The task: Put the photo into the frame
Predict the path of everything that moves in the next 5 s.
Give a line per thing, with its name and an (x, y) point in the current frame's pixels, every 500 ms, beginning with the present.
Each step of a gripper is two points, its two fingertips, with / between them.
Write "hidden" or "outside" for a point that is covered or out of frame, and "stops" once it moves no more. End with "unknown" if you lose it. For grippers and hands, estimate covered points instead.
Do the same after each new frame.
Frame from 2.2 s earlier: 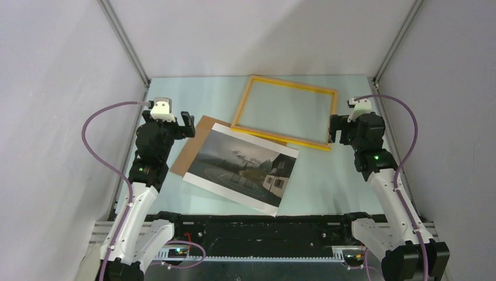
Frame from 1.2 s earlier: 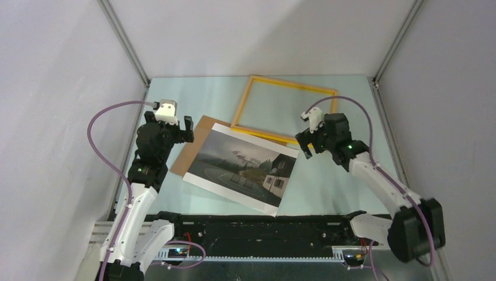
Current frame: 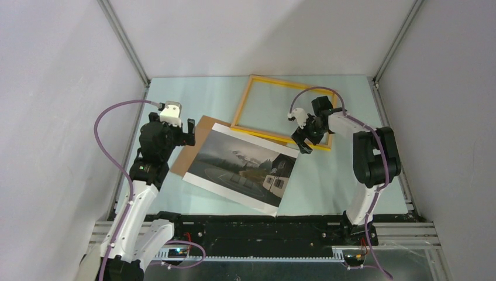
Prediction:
yellow wooden picture frame: (288, 111) (288, 111) (309, 114) (340, 129) (349, 138) (340, 139) (328, 141) stops
landscape photo: (243, 168) (243, 168) (243, 168) (243, 168) (243, 168) (240, 168) (234, 168) stops
robot's left gripper: (170, 122)/(194, 126) (171, 123)/(195, 127) (176, 121)/(199, 127) (187, 122)/(209, 131) (193, 122)/(214, 133) (193, 130)/(212, 144) (188, 133)/(206, 147) (186, 140)/(204, 154) (171, 144)/(192, 149) (169, 152)/(189, 156) (170, 147)/(190, 151)
robot's right gripper: (302, 152)/(312, 137) (308, 148)/(314, 141) (321, 149)/(326, 146) (331, 171)/(336, 170) (319, 173)/(326, 171) (301, 172)/(307, 170) (289, 172)/(296, 169) (284, 162)/(298, 155) (266, 156)/(278, 147) (271, 169)/(281, 159) (282, 184)/(289, 171)

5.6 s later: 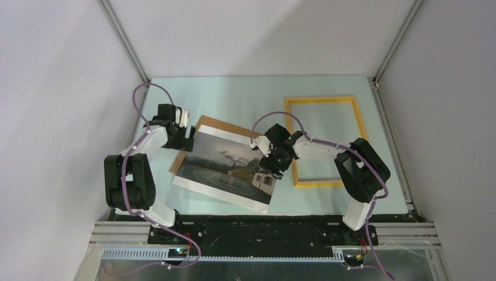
landscape photo: (231, 168) (223, 163) (219, 161) stops
brown backing board: (229, 158) (221, 154) (217, 152) stops
clear plastic sheet: (230, 165) (222, 161) (219, 158) stops
robot's left gripper: (170, 147)/(190, 150) (168, 150)/(188, 153) (164, 145)/(185, 149) (162, 147)/(182, 149) (160, 151)/(180, 150) (165, 151)/(184, 149) (166, 149)/(185, 147) (140, 159)/(161, 155) (145, 173)/(165, 169) (148, 174)/(167, 171) (150, 173)/(169, 170)
robot's right gripper: (275, 178)/(282, 164) (266, 169)/(274, 156) (263, 158)/(273, 144) (245, 150)/(254, 136) (241, 161)/(250, 149) (238, 164)/(248, 153) (238, 161)/(247, 153) (240, 160)/(250, 151) (242, 165)/(251, 153) stops

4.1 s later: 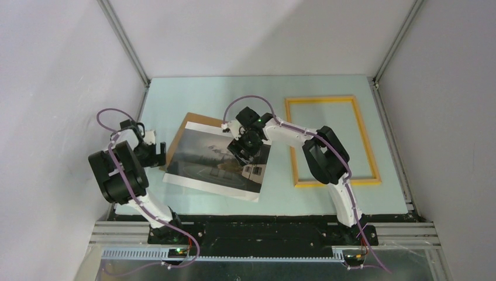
clear plastic sheet: (219, 158) (219, 158) (219, 158) (217, 158) (216, 157) (214, 156) (214, 155) (213, 153) (222, 142) (231, 132) (236, 131)
robot's left gripper: (146, 174)/(166, 170) (148, 174)/(168, 171) (150, 173)/(170, 170) (153, 167)/(171, 163) (155, 155)/(173, 153) (163, 149)/(178, 146) (170, 149)/(181, 145) (175, 141)/(175, 141) (183, 129)/(183, 129) (202, 111)/(202, 111) (212, 103)/(212, 103)
robot's right gripper: (242, 166)/(251, 154) (241, 165)/(249, 153) (239, 164)/(248, 153) (240, 162)/(250, 151) (241, 160)/(251, 150) (241, 159)/(252, 150) (241, 157)/(251, 150) (241, 156)/(251, 149) (253, 143)/(266, 135) (263, 126)/(273, 112) (285, 109)/(298, 88)

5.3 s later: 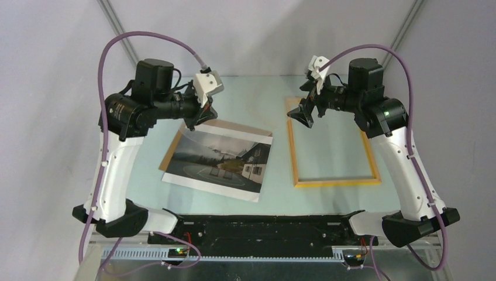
clear plastic sheet: (240, 130) (246, 136) (251, 137) (254, 136) (258, 132) (262, 126) (270, 112) (277, 99) (282, 94) (285, 94) (286, 95)
robot's left gripper: (217, 115)/(217, 115) (217, 126)/(217, 126) (217, 128)/(217, 128) (219, 127)/(219, 127) (219, 115)/(221, 124) (203, 88)/(218, 112) (183, 84)/(205, 94) (211, 94)/(226, 102) (229, 96)/(239, 103) (246, 103)/(250, 108) (249, 106)/(250, 106)
robot's right gripper: (288, 113)/(299, 89) (286, 124)/(292, 99) (279, 139)/(279, 124) (280, 135)/(280, 134) (283, 133)/(283, 133) (290, 124)/(290, 124) (301, 110)/(301, 110) (306, 101)/(306, 101) (310, 95)/(310, 95) (313, 95)/(313, 95) (317, 96)/(317, 96)

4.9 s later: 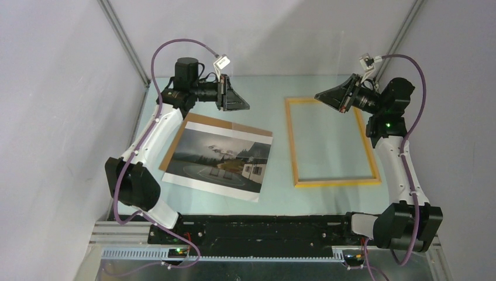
yellow wooden picture frame: (329, 141) (329, 141) (329, 141) (329, 141) (329, 141) (328, 141) (321, 139) (308, 138) (299, 140) stops
landscape photo: (219, 161) (219, 161) (219, 161) (219, 161) (219, 161) (219, 161) (219, 161) (216, 161) (208, 162) stops
brown backing board: (217, 152) (217, 152) (217, 152) (217, 152) (217, 152) (217, 152) (217, 152) (214, 152) (206, 154) stops
clear plastic sheet: (286, 95) (287, 98) (276, 105) (251, 102) (246, 98) (245, 98) (247, 97) (253, 97) (264, 102) (277, 112) (290, 124)
robot's left gripper: (249, 105)/(250, 107) (250, 106)/(250, 106) (254, 107)/(254, 107) (252, 101)/(252, 101) (246, 97)/(246, 97) (244, 96)/(244, 96) (243, 95)/(243, 95) (241, 93)/(241, 93) (243, 94)/(243, 94) (253, 99)/(253, 99) (273, 109)/(273, 109)
robot's right gripper: (316, 95)/(316, 95) (317, 98)/(317, 98) (323, 103)/(334, 101) (346, 117)/(365, 120) (361, 131)/(378, 134) (364, 138)/(371, 139) (355, 138)/(359, 138) (343, 138)/(346, 139) (331, 139)/(335, 140) (333, 138)/(343, 140) (345, 132)/(357, 137)

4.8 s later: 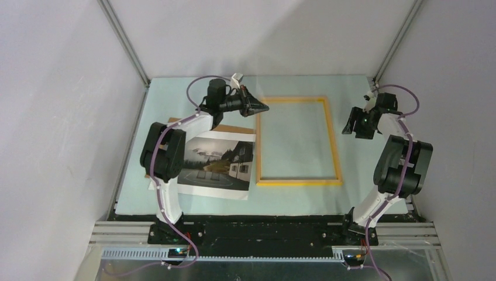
clear plastic sheet: (288, 123) (293, 128) (294, 131) (294, 134) (295, 136) (295, 137) stops
robot's left gripper: (268, 107)/(268, 107) (281, 111)/(281, 111) (284, 116)/(284, 116) (285, 118)/(285, 118) (284, 121)/(284, 121) (282, 124)/(282, 124) (280, 128)/(280, 128) (278, 130)/(278, 130) (276, 130)/(276, 130) stops
robot's right gripper: (343, 132)/(355, 136) (345, 134)/(356, 139) (345, 136)/(354, 140) (345, 137)/(353, 141) (344, 138)/(353, 142) (344, 138)/(352, 142) (343, 139)/(351, 143) (342, 139)/(351, 143) (341, 140)/(349, 144) stops

